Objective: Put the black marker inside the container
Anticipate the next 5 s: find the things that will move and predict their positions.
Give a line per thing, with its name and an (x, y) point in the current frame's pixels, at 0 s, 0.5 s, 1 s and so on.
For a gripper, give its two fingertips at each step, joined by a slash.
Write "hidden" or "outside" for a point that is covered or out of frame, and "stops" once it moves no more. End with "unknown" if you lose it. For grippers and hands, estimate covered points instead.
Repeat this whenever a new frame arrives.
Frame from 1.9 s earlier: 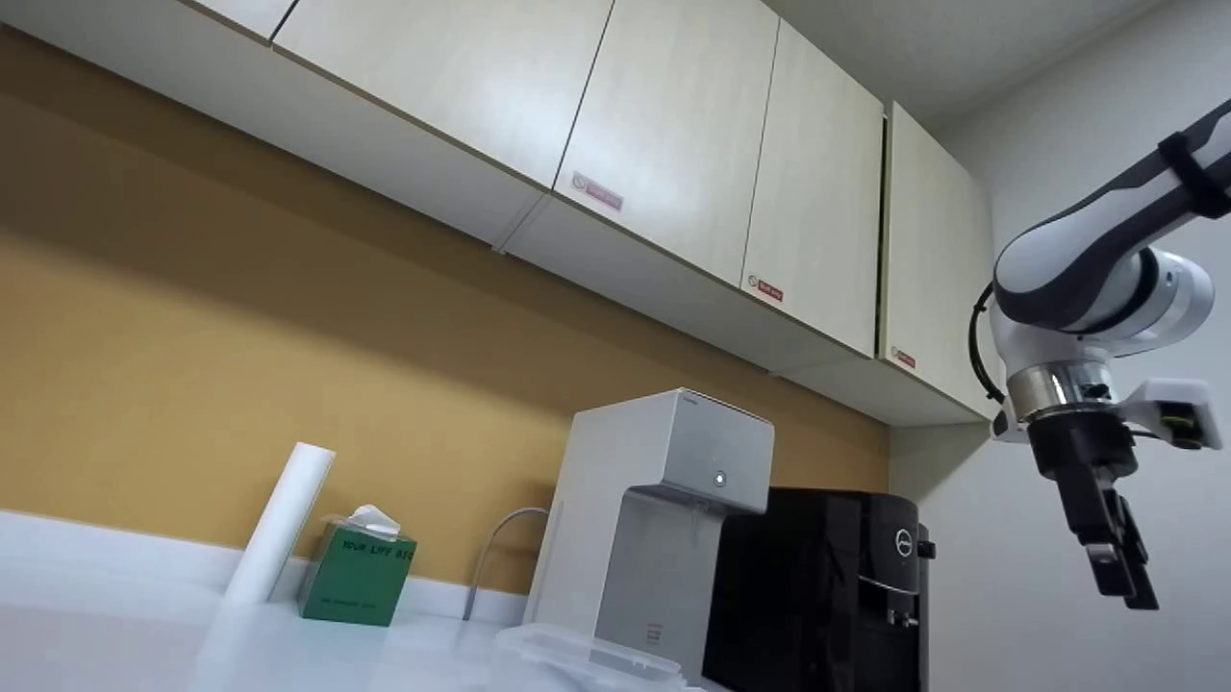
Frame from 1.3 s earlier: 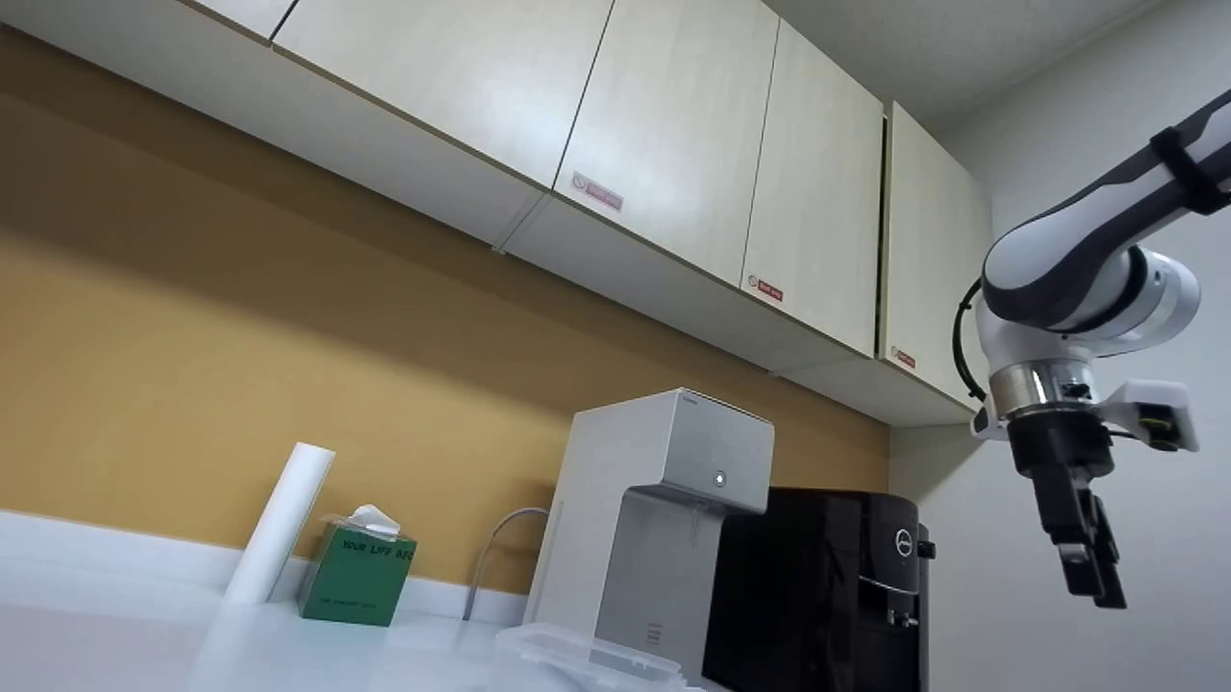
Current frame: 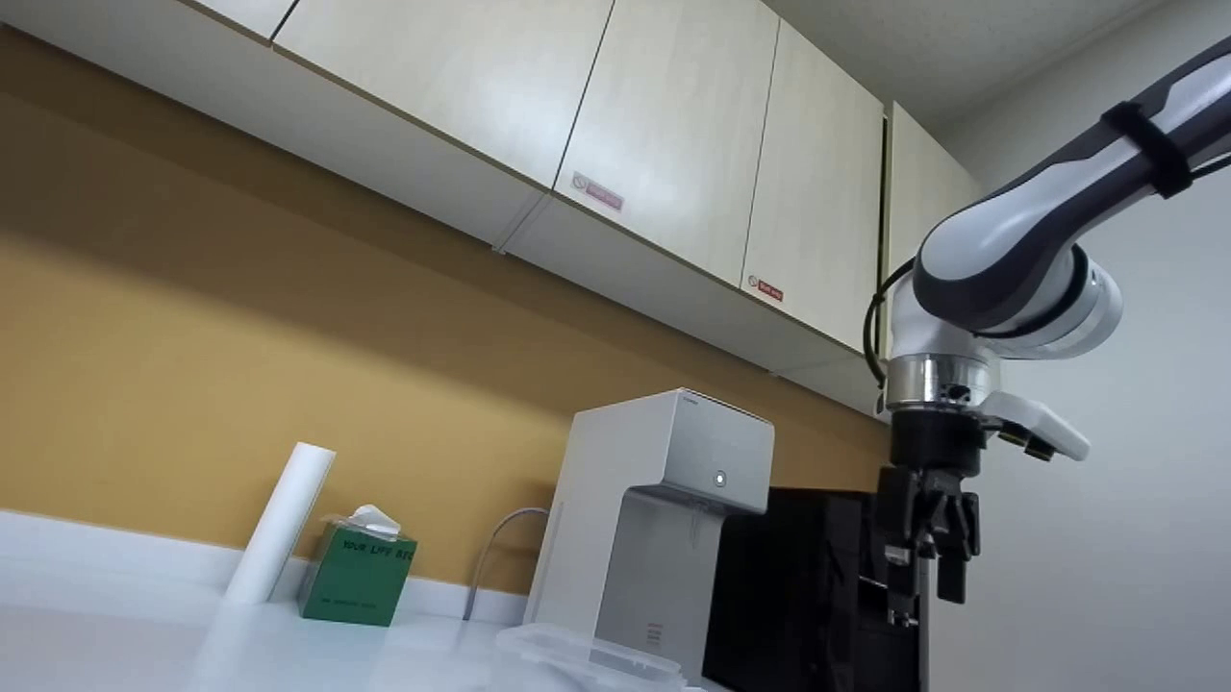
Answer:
gripper: (946, 597)/(902, 591) (885, 625)/(808, 618) (860, 649)/(782, 635) (826, 661)/(753, 646) (829, 680)/(763, 673) outside outside outside outside outside (778, 667)/(767, 666)

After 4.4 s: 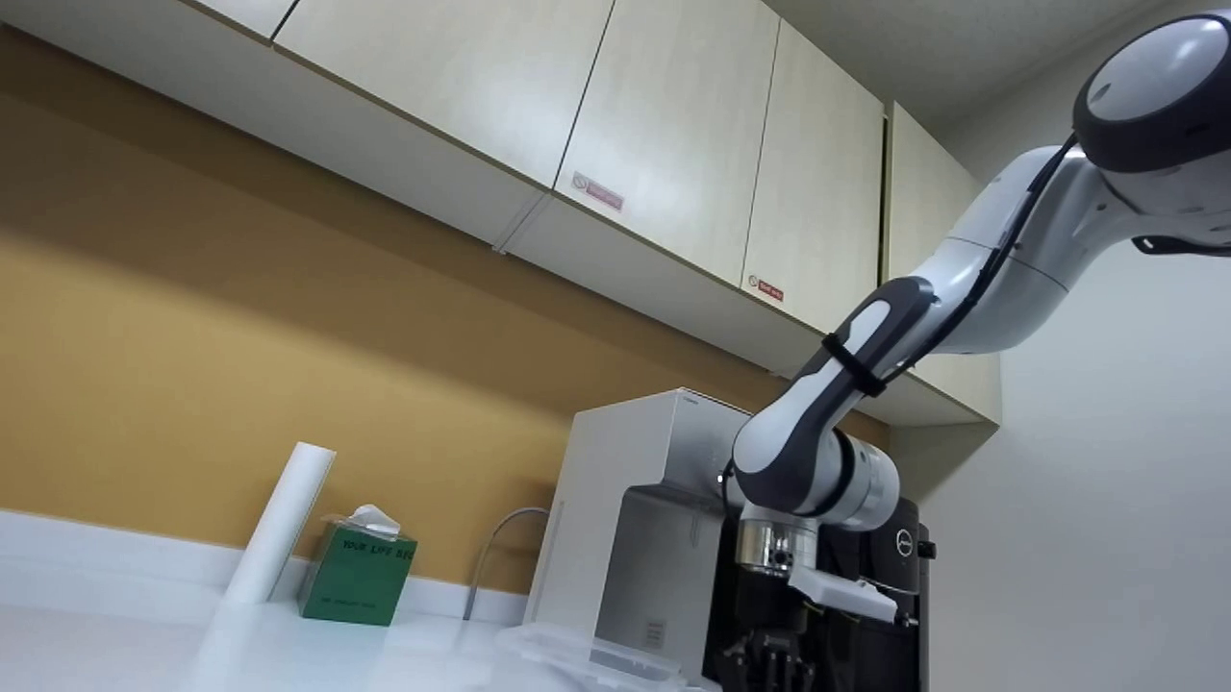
marker with blue cap: hidden (770, 678) (775, 613) (730, 608) (671, 625) (635, 631) (630, 627) (624, 622) (615, 625) (604, 644) (604, 657)
gripper: outside (775, 689)/(763, 688) (780, 614)/(769, 612) (728, 606)/(717, 604) (670, 628)/(657, 626) (630, 631)/(617, 629) (617, 605)/(605, 602) (621, 611)/(608, 609) (615, 626)/(604, 626) (604, 644)/(593, 646) (608, 661)/(598, 664)

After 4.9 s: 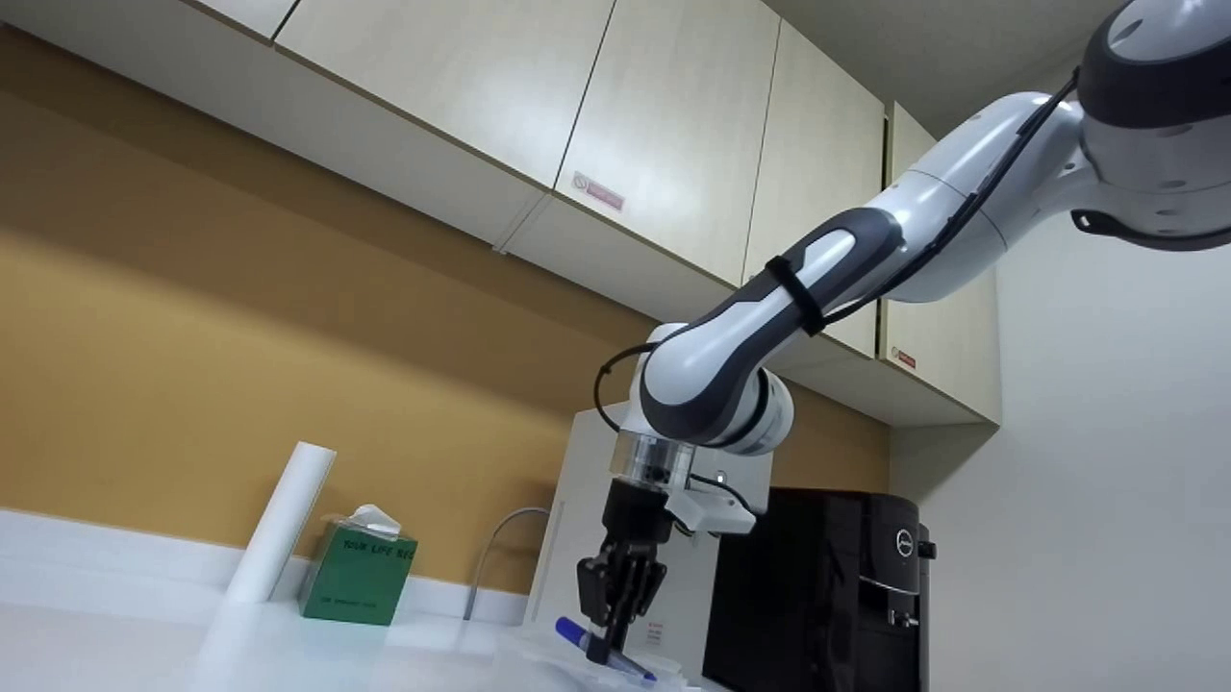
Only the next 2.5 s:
marker with blue cap: (606, 654) (600, 668) (599, 680) (598, 690) stops
gripper: (607, 654)/(595, 657) (612, 676)/(602, 680) outside outside outside (612, 664)/(574, 679)

